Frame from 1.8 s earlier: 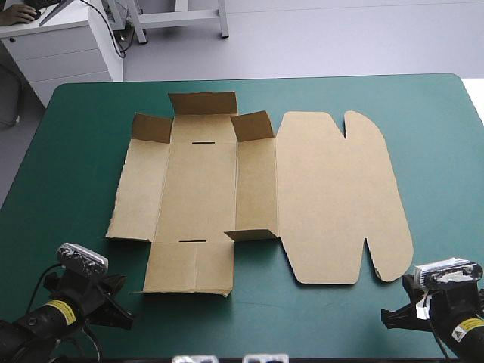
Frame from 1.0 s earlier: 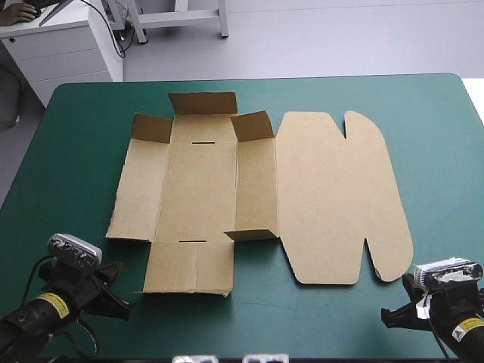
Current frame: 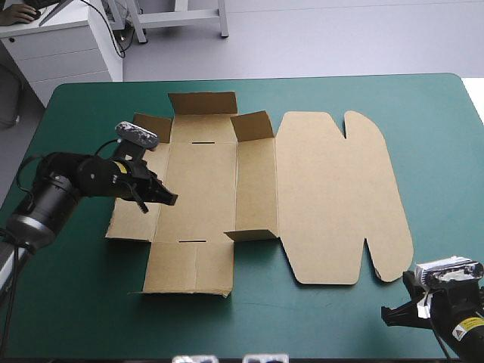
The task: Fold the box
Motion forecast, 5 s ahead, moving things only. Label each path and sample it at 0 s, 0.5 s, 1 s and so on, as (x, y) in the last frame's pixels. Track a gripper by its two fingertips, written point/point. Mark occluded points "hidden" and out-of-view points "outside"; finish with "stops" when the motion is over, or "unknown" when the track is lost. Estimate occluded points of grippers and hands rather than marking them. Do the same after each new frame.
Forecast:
brown cardboard box: (265, 195) (265, 195) (265, 195) (265, 195) (265, 195) (267, 196) (274, 204) (283, 209) (266, 225) (264, 235) (259, 237)
left gripper: (154, 175)/(157, 179) (102, 192)/(103, 198) (103, 196)/(85, 205) (123, 198)/(101, 210) (138, 199)/(127, 206) (151, 200)/(148, 203) (162, 186)/(159, 189) (196, 121)/(194, 119) (231, 123)/(229, 120) (230, 135)/(229, 132) (232, 141)/(231, 138)

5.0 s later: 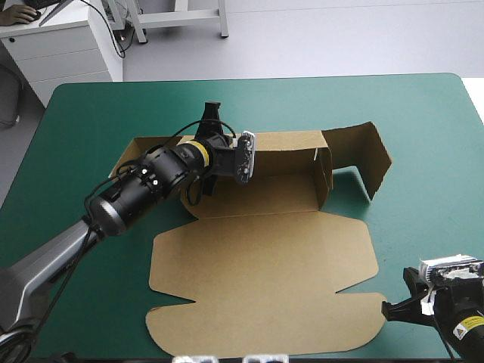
brown cardboard box: (259, 237) (253, 241) (247, 240) (246, 239) (244, 238) stops
left gripper: (232, 141)/(231, 138) (234, 146)/(233, 143) (227, 143)/(226, 140) (225, 142)/(225, 139) (224, 141)/(223, 138) (222, 140)/(222, 137) stops
right gripper: (404, 270)/(408, 268) (408, 258)/(412, 256) (400, 240)/(404, 237) (376, 201)/(379, 198) (352, 162)/(354, 159) (328, 123)/(330, 120) (326, 120)/(327, 117) (329, 133)/(330, 129) (329, 144)/(330, 141) (327, 154)/(327, 150) (325, 159)/(326, 155)

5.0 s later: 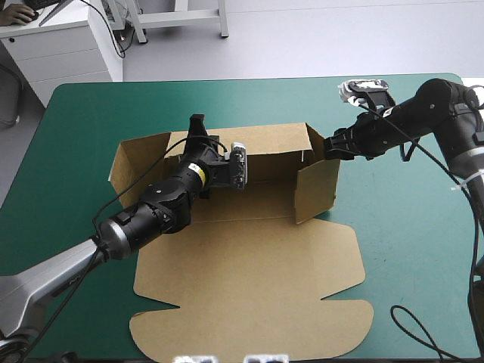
right gripper: (325, 159)/(326, 155) (323, 158)/(324, 154) (324, 161)/(324, 157) (321, 158)/(321, 155) (318, 156)/(317, 152) (327, 139)/(323, 121) (324, 133)/(328, 115) (315, 142)/(329, 131) (313, 153)/(326, 144) (311, 165)/(322, 152) (309, 185)/(313, 169)

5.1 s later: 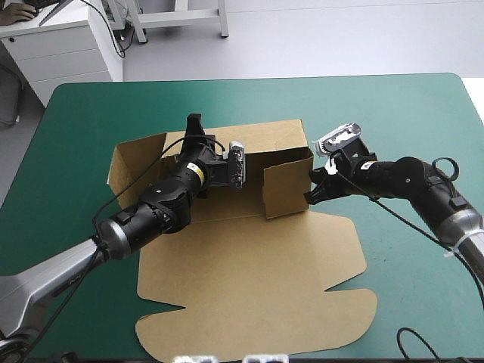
brown cardboard box: (241, 235) (241, 235) (243, 237) (241, 238) (240, 238) (243, 240) (253, 244) (256, 245) (258, 245) (269, 244) (286, 244)
left gripper: (215, 138)/(214, 135) (215, 139)/(214, 136) (219, 143)/(218, 140) (219, 147)/(218, 144) (219, 148)/(218, 145) (219, 153)/(220, 145) (225, 169)/(229, 150) (238, 192)/(243, 170) (194, 151)/(186, 130) (105, 130)/(102, 126) (96, 130)/(93, 128)
right gripper: (309, 191)/(310, 174) (298, 184)/(309, 173) (287, 190)/(302, 177) (284, 182)/(303, 174) (288, 181)/(303, 174) (298, 174)/(305, 170) (300, 171)/(306, 168) (300, 170)/(306, 168) (300, 169)/(306, 167) (310, 168)/(315, 166) (330, 163)/(335, 161)

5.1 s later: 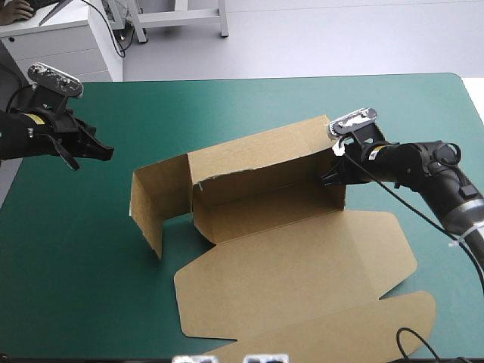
brown cardboard box: (287, 244) (284, 239) (281, 235) (278, 231) (279, 231) (279, 231) (279, 231) (280, 218) (291, 188) (309, 176) (316, 180)
left gripper: (95, 130)/(93, 128) (100, 134)/(97, 132) (104, 138)/(102, 135) (108, 142)/(106, 139) (109, 142)/(107, 139) (110, 142)/(107, 139) (110, 142)/(107, 139) (108, 141)/(106, 138) (105, 133)/(103, 130) (122, 127)/(120, 124) (166, 137)/(166, 133)
right gripper: (332, 163)/(337, 160) (324, 161)/(336, 159) (316, 160)/(334, 157) (309, 159)/(333, 155) (309, 143)/(336, 138) (307, 141)/(336, 136) (306, 156)/(327, 152) (318, 144)/(327, 141) (351, 113)/(359, 111) (383, 102)/(391, 99) (385, 106)/(392, 104)

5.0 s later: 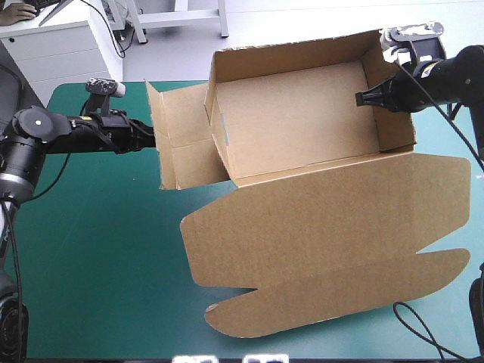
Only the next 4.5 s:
brown cardboard box: (316, 180) (316, 175) (310, 171) (311, 171) (306, 168) (291, 159) (283, 168) (279, 199) (276, 227) (278, 233)
left gripper: (166, 137)/(165, 133) (186, 131)/(186, 126) (200, 112)/(200, 108) (222, 116)/(220, 110) (222, 110)/(212, 100) (225, 104)/(205, 101) (222, 103)/(200, 103) (214, 129)/(199, 126) (213, 163)/(207, 161) (213, 175)/(207, 173)
right gripper: (385, 106)/(392, 104) (384, 103)/(392, 101) (380, 99)/(388, 98) (379, 100)/(386, 98) (373, 99)/(380, 97) (357, 98)/(365, 97) (350, 103)/(357, 102) (340, 133)/(346, 132) (325, 162)/(334, 160) (318, 166)/(337, 163)

